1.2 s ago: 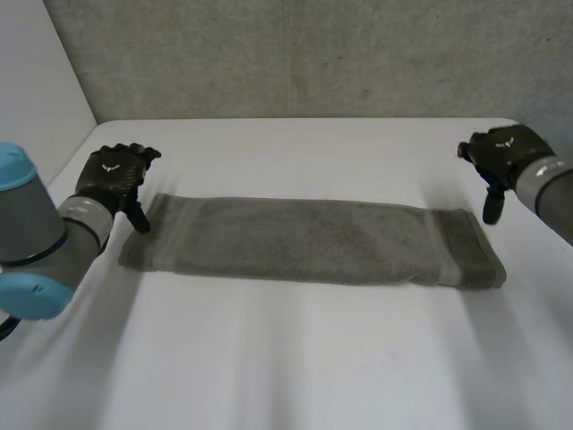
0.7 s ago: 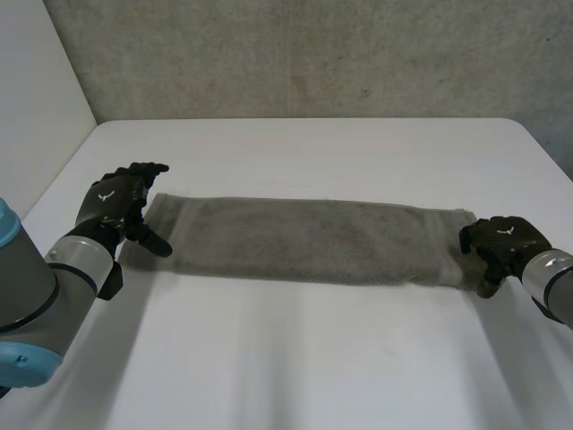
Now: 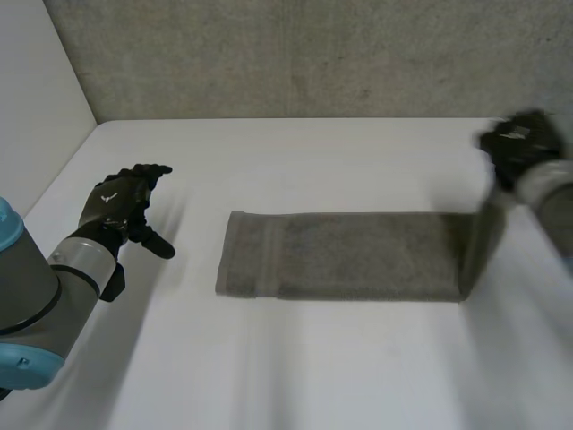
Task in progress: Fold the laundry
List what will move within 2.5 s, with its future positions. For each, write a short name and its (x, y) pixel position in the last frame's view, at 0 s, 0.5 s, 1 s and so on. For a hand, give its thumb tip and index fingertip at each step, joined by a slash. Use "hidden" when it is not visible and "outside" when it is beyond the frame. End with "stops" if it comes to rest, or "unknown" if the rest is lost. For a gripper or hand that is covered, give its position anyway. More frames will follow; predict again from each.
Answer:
gray towel: (373, 252) (310, 250) (310, 251) (298, 252) (286, 254) (279, 254)
left robot hand: (171, 254)/(170, 169) (173, 256)/(173, 171) (176, 259)/(176, 174) (181, 254)/(182, 169) (186, 250)/(188, 163) (189, 247)/(192, 160)
right robot hand: (496, 186)/(485, 165) (238, 271)/(226, 254) (309, 240)/(279, 191) (303, 240)/(265, 180) (298, 241)/(250, 170) (295, 241)/(242, 164)

